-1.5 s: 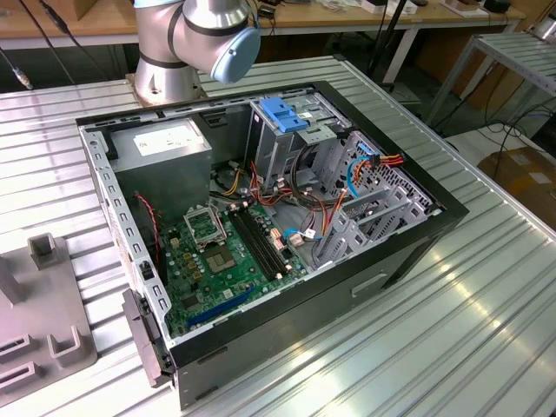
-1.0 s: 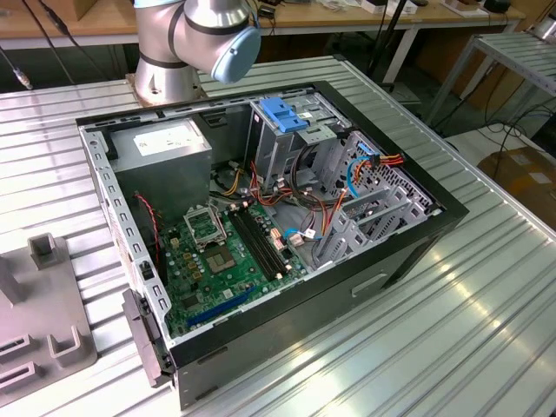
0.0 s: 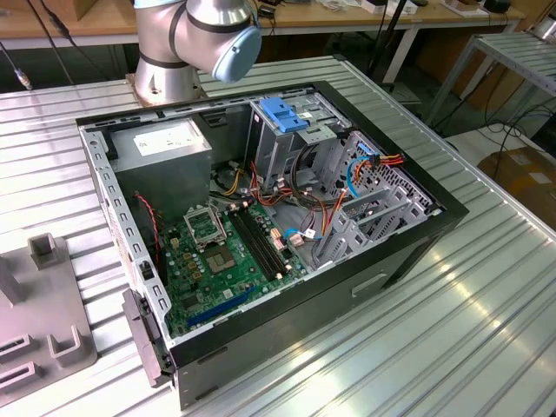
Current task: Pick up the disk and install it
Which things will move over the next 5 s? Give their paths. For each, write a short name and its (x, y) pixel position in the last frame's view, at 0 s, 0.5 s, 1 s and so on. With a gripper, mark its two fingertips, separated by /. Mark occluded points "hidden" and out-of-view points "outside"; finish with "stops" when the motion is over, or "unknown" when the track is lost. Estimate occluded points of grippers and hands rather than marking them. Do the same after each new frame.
hard disk in blue caddy: hidden hidden hidden hidden (4, 120) (7, 104) (11, 91) (14, 80) (20, 77) (26, 74) (32, 71)

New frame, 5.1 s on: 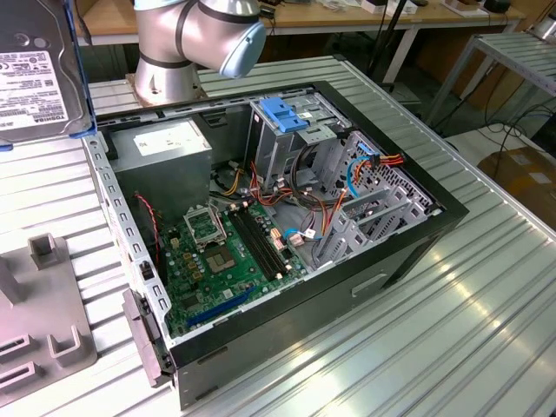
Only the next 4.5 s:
hard disk in blue caddy: (33, 70) (53, 68) (73, 66) (92, 64) (106, 63) (120, 62) (135, 60) (151, 59) (163, 61) (172, 64)
gripper: outside outside (26, 24)/(31, 40) (54, 24)/(60, 39) (66, 25)/(72, 40) (86, 24)/(93, 39) (106, 24)/(114, 38) (120, 24)/(128, 38) (131, 27)/(140, 41) (142, 30)/(151, 45)

